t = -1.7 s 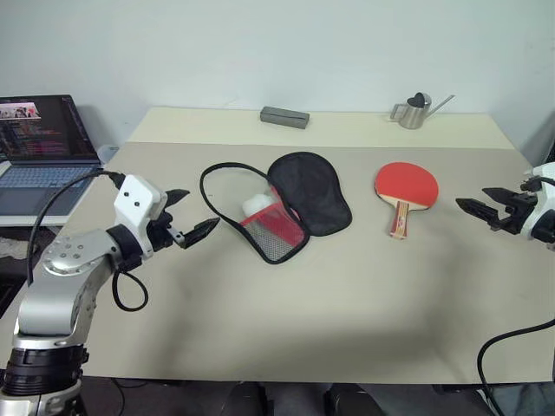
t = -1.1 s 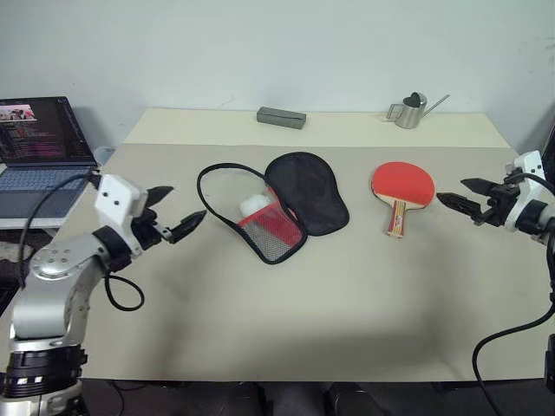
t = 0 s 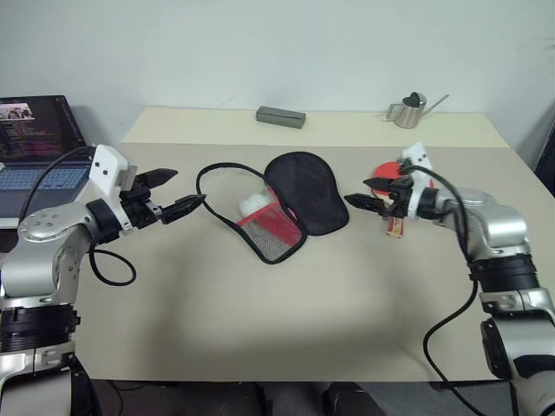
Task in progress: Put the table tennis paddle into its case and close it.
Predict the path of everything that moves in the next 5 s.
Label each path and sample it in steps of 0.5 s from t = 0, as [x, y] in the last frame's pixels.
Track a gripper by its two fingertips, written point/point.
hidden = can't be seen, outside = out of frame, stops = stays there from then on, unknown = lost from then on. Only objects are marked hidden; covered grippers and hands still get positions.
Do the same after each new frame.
red and black paddle case: [277, 205] [277, 205] [276, 205] [274, 205] [286, 224] [287, 232] [285, 231] stops
left gripper: [179, 172]/[206, 195] [189, 170]/[214, 196] [197, 169]/[220, 196] [203, 169]/[225, 197] [218, 177]/[237, 205] [226, 181]/[242, 211] [228, 184]/[243, 215] [231, 186]/[245, 218] [233, 187]/[247, 218] [238, 185]/[252, 218] [247, 182]/[259, 217]
right gripper: [362, 181]/[343, 197] [351, 193]/[332, 206] [343, 203]/[328, 213] [343, 211]/[337, 215] [356, 238]/[351, 242] [356, 252]/[352, 255] [352, 253]/[347, 256] [347, 255]/[343, 259] [376, 217]/[362, 225] [396, 197]/[374, 205] [401, 203]/[379, 208]

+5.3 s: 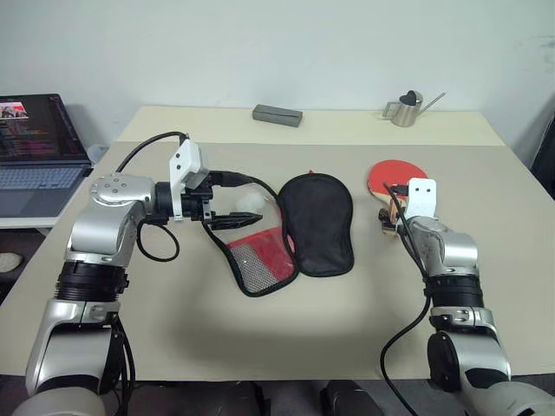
red table tennis paddle: [402, 192] [396, 189] [389, 187] [391, 168] [359, 172] [329, 189] [318, 199] [314, 203] [310, 207] stops
left gripper: [253, 180]/[263, 217] [256, 181]/[265, 217] [258, 182]/[267, 218] [245, 182]/[255, 218] [225, 186]/[236, 222] [221, 190]/[232, 226] [226, 191]/[236, 226] [233, 191]/[242, 227] [240, 191]/[247, 227] [242, 191]/[249, 227] [229, 197]/[239, 232]
right gripper: [401, 206]/[383, 211] [398, 207]/[384, 211] [395, 208]/[384, 210] [399, 194]/[389, 196] [372, 197]/[362, 201] [344, 214]/[334, 217] [334, 225]/[325, 228] [331, 230]/[321, 233] [327, 235]/[317, 237] [327, 234]/[312, 239] [329, 210]/[306, 221]

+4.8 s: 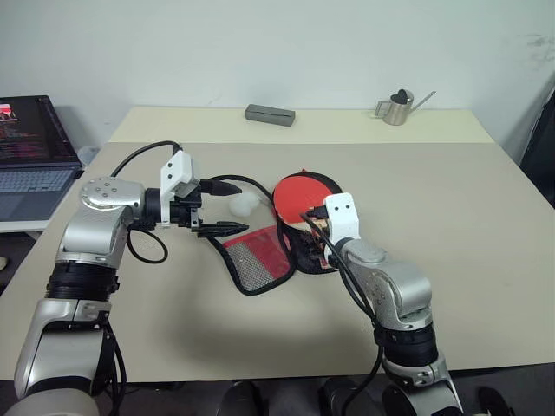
red and black paddle case: [275, 230] [275, 230] [275, 230] [282, 227] [304, 218] [319, 218] stops
left gripper: [242, 191]/[249, 227] [211, 207]/[224, 238] [173, 215]/[192, 242] [213, 207]/[231, 232] [264, 192]/[277, 219] [308, 197]/[318, 226] [304, 181]/[313, 213] [272, 172]/[282, 208] [257, 177]/[267, 214] stops
right gripper: [330, 231]/[306, 237] [328, 180]/[306, 197] [356, 198]/[347, 226] [368, 201]/[358, 229] [384, 198]/[372, 226] [395, 196]/[382, 224] [386, 196]/[371, 218] [370, 198]/[350, 210] [352, 210]/[339, 216] [343, 219]/[336, 222] [341, 223]/[335, 226]

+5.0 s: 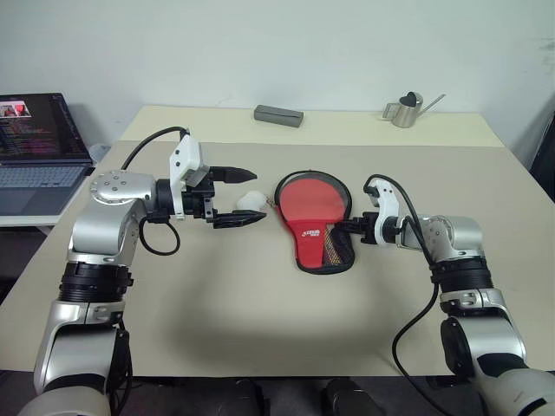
red table tennis paddle: [315, 211] [324, 213] [337, 226] [347, 244] [351, 261] [355, 278] [353, 281] stops
red and black paddle case: [316, 220] [326, 223] [339, 238] [350, 258] [354, 276] [359, 297] [357, 301] [352, 302] stops
white plush zipper charm: [253, 203] [253, 203] [259, 203] [270, 205] [279, 211] [286, 222] [287, 224] stops
left gripper: [258, 177]/[267, 214] [258, 190]/[264, 228] [268, 208]/[270, 248] [285, 230]/[282, 273] [297, 251]/[287, 298] [299, 264]/[286, 313] [298, 265]/[284, 314] [298, 264]/[286, 312] [271, 230]/[271, 271] [247, 213]/[258, 249] [242, 208]/[256, 241]
right gripper: [340, 223]/[334, 225] [351, 226]/[345, 228] [365, 241]/[359, 243] [376, 264]/[370, 265] [380, 285]/[374, 287] [387, 306]/[381, 308] [386, 310]/[379, 313] [406, 301]/[398, 310] [386, 263]/[375, 291] [362, 237]/[350, 273] [339, 237]/[328, 271]

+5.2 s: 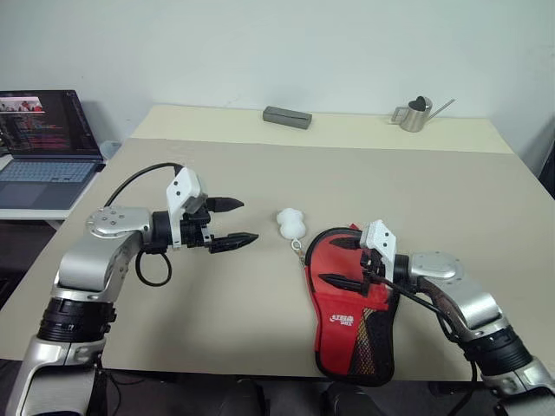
white plush zipper charm: [290, 224] [290, 224] [290, 224] [290, 224] [293, 224] [297, 223] [298, 220] [300, 216] [305, 213] [310, 210] hidden
left gripper: [245, 204]/[258, 236] [250, 207]/[265, 235] [263, 206]/[280, 230] [277, 211]/[296, 230] [285, 222]/[301, 237] [291, 222]/[301, 232] [293, 220]/[302, 229] [295, 215]/[304, 225] [300, 212]/[309, 221] [305, 209]/[314, 217] [311, 205]/[320, 214]

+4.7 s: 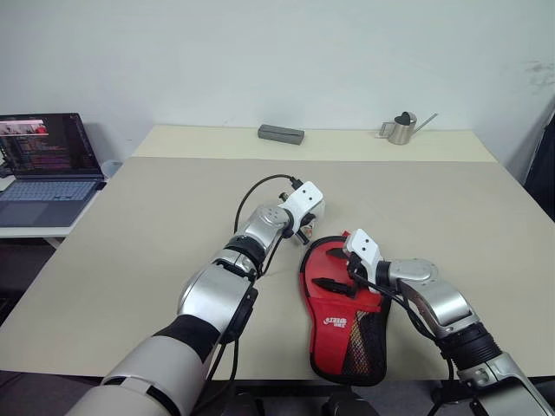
white plush zipper charm: [312, 209] hidden hidden [346, 218] [342, 216] [340, 213] stops
left gripper: [307, 207]/[316, 216] [314, 204]/[322, 212] [320, 201]/[329, 209] [335, 210]/[343, 218] [334, 207]/[345, 217] [312, 208]/[322, 221] [282, 219]/[289, 235] [289, 241]/[292, 261] [325, 251]/[328, 279] [353, 254]/[357, 294] [356, 266]/[359, 306]
right gripper: [325, 251]/[311, 280] [328, 252]/[313, 280] [330, 253]/[314, 281] [333, 254]/[317, 282] [332, 254]/[316, 282] [345, 261]/[331, 289] [367, 272]/[356, 301] [391, 263]/[381, 291] [413, 246]/[400, 273] [428, 251]/[415, 279] [431, 267]/[419, 297]

